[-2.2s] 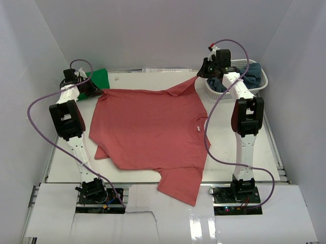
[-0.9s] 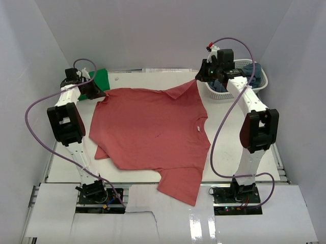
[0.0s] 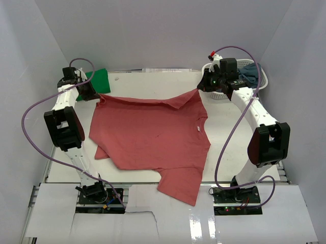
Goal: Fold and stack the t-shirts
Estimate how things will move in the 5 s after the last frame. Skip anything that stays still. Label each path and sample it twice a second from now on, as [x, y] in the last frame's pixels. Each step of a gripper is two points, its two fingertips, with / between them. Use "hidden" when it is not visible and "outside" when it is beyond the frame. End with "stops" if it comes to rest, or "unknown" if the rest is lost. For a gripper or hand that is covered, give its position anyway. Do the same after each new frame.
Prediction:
robot's left gripper: [99, 97]/[99, 97] [99, 100]/[99, 100] [97, 99]/[97, 99] [97, 104]/[97, 104] [96, 109]/[96, 109] [98, 114]/[98, 114] [99, 115]/[99, 115] [94, 119]/[100, 115] [85, 107]/[92, 103] [93, 109]/[97, 106] [103, 99]/[105, 98]
robot's right gripper: [198, 86]/[198, 86] [198, 91]/[198, 91] [198, 95]/[198, 95] [198, 100]/[198, 100] [199, 110]/[199, 110] [199, 119]/[199, 119] [200, 126]/[200, 126] [197, 125]/[209, 125] [192, 117]/[202, 117] [197, 107]/[201, 107] [197, 112]/[198, 112]

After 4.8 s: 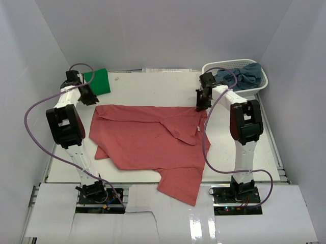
red t-shirt: [154, 143] [155, 142] [157, 139] stops
robot's left gripper: [97, 103]/[99, 101] [107, 98]/[108, 98] [108, 100]/[109, 99] [99, 114]/[103, 109] [103, 120]/[103, 112] [104, 121]/[101, 113] [107, 117]/[105, 108] [109, 112]/[108, 104] [141, 91]/[144, 89] [166, 106]/[170, 104] [166, 106]/[170, 104]
robot's right gripper: [197, 110]/[198, 110] [197, 112]/[198, 112] [197, 104]/[198, 104] [197, 103]/[198, 103] [197, 103]/[198, 103] [194, 100]/[197, 101] [148, 98]/[156, 97] [149, 114]/[157, 113] [162, 113]/[171, 109] [173, 127]/[180, 122] [175, 128]/[181, 123]

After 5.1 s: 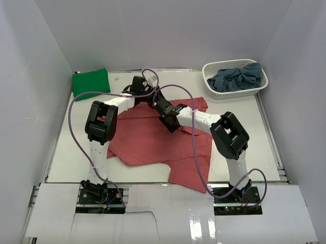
robot's left gripper: [166, 107]/[170, 105] [165, 114]/[169, 111] stops
robot's right gripper: [175, 128]/[180, 123] [174, 126]/[178, 123] [176, 125]/[176, 125] [171, 121]/[176, 119] [170, 127]/[178, 124] [172, 134]/[179, 129] [164, 128]/[170, 121] [162, 122]/[166, 117] [164, 120]/[167, 116] [164, 123]/[168, 119] [166, 126]/[171, 121]

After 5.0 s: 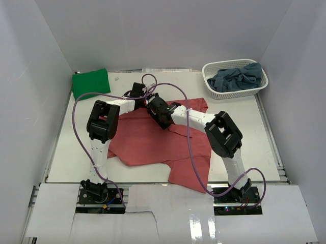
red t-shirt: [159, 137] [159, 137] [159, 137] [159, 137] [159, 137] [159, 137] [159, 137] [159, 137] [163, 135] [168, 134] [171, 133]
robot's left gripper: [165, 114]/[168, 112] [165, 114]/[168, 112] [165, 114]/[168, 112] [164, 114]/[168, 112] [164, 114]/[167, 112] [164, 114]/[167, 112] [164, 114]/[168, 112] [164, 112]/[168, 110] [164, 112]/[168, 110] [168, 112]/[172, 110] [135, 89]/[139, 84]
robot's right gripper: [166, 125]/[170, 121] [169, 130]/[174, 125] [168, 131]/[173, 126] [171, 124]/[172, 122] [171, 123]/[171, 123] [166, 133]/[172, 128] [174, 122]/[181, 119] [182, 115]/[189, 113] [187, 116]/[194, 115] [193, 115]/[201, 114] [194, 107]/[204, 106]

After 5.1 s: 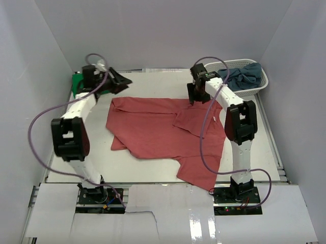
robot's left gripper: [128, 86]/[132, 82] [123, 113]/[125, 107] [119, 106]/[121, 99] [119, 110]/[121, 103] [119, 111]/[121, 104] [122, 116]/[123, 109] [121, 113]/[123, 106] [123, 111]/[125, 104] [120, 108]/[123, 101] [116, 105]/[120, 99] [100, 102]/[102, 98]
robot's right gripper: [193, 104]/[202, 103] [156, 102]/[167, 100] [147, 107]/[157, 105] [149, 111]/[159, 108] [154, 110]/[154, 110] [155, 111]/[155, 111] stops

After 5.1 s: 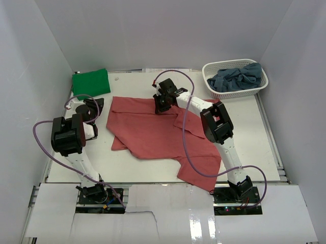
robot's left gripper: [101, 102]/[103, 98] [112, 84]/[114, 83] [119, 101]/[121, 100] [124, 129]/[127, 128] [134, 128]/[136, 127] [139, 110]/[142, 110] [139, 113]/[141, 112] [138, 114]/[140, 113] [137, 113]/[140, 112] [136, 113]/[138, 112] [136, 124]/[138, 123]
robot's right gripper: [156, 113]/[156, 113] [157, 110]/[157, 110] [162, 105]/[171, 102] [188, 147]/[201, 144] [191, 143]/[205, 141] [194, 108]/[207, 108] [218, 98]/[230, 101] [224, 94]/[236, 97] [227, 92]/[239, 96] [201, 99]/[213, 101] [192, 117]/[204, 117]

